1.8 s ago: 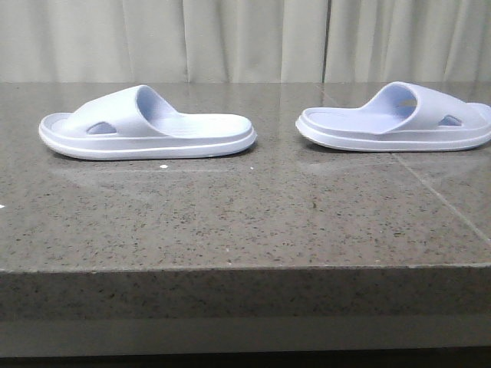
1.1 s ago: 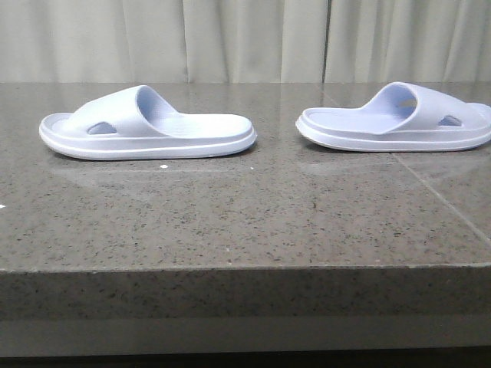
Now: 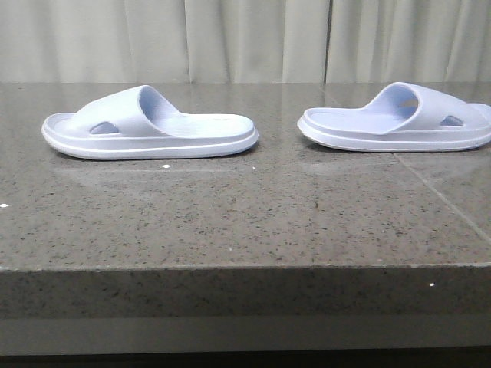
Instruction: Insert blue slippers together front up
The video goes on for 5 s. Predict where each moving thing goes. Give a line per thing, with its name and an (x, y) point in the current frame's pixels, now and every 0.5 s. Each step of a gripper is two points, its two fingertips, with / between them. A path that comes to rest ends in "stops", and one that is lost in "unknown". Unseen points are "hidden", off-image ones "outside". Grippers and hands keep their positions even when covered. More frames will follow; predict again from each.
pale blue slipper: (146, 130) (146, 130) (146, 130) (146, 130) (146, 130) (146, 130) (146, 130) (146, 130) (150, 129) (160, 127) (153, 95)
left gripper: outside outside outside outside (29, 57)/(2, 102) (45, 79)/(5, 125) (58, 96)/(16, 138) (68, 105)/(36, 137) (80, 108)/(56, 137) (88, 114)/(78, 143) (78, 80)/(68, 105)

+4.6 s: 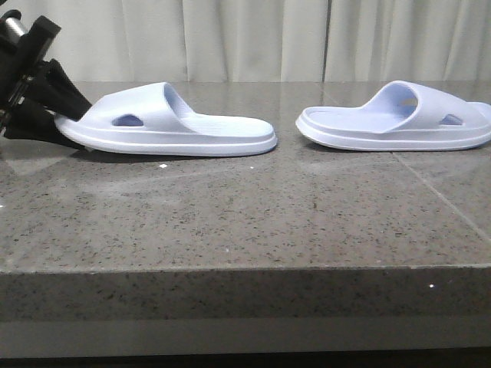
pale blue slipper: (163, 127) (150, 87) (138, 48) (138, 32) (147, 32) stops
left gripper: (90, 115)/(83, 144) (74, 71)/(64, 94) (59, 27)/(46, 45) (58, 8)/(43, 24) (67, 7)/(50, 22) stops
right gripper: outside outside outside outside outside outside outside outside (484, 72)/(489, 115) (476, 90)/(489, 128) (468, 96)/(489, 133)

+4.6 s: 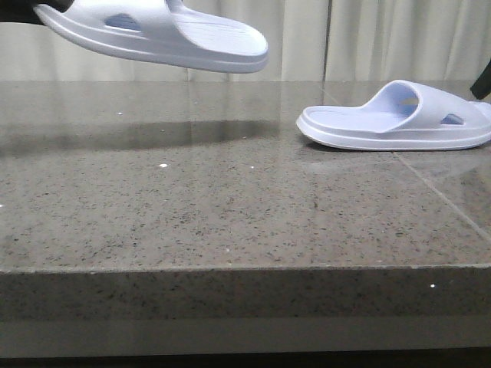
pale blue slipper: (398, 123) (398, 123) (398, 123) (380, 123) (363, 123) (389, 113) (387, 29) (358, 0) (295, 0) (271, 0) (248, 0)
right gripper: (474, 94)/(489, 131) (466, 97)/(489, 134) (458, 100)/(489, 136) (436, 97)/(467, 123) (430, 107)/(448, 119) (456, 80)/(476, 94) outside outside outside outside (324, 0)/(341, 0)

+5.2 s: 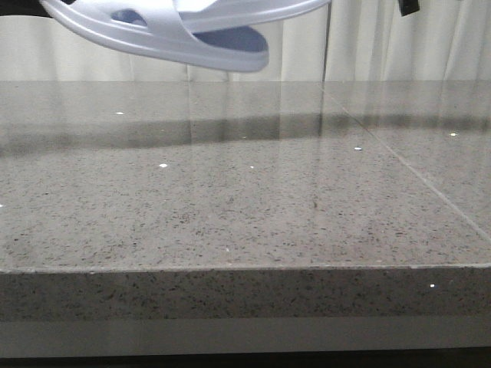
pale blue slipper: (153, 26) (152, 35) (162, 37) (177, 21) (180, 18) (180, 17) (169, 45) (163, 83) (183, 123) (168, 140) (160, 138)
pale blue slipper: (241, 0) (223, 14) (236, 19) (250, 4) (255, 0) (255, 0) (248, 34) (247, 73) (262, 96) (233, 105) (226, 105)
left gripper: (73, 0)/(59, 15) (80, 7)/(62, 20) (91, 4)/(72, 18) (101, 0)/(84, 9) (104, 0)/(87, 7) (104, 0)/(86, 7) (99, 16)/(77, 24) (97, 43)/(71, 53) (106, 99)/(83, 111) (79, 125)/(53, 151) (30, 112)/(0, 147)
right gripper: (314, 0)/(331, 0) (292, 0)/(309, 0) (310, 6)/(327, 17) (351, 1)/(370, 4) outside outside outside outside outside outside outside

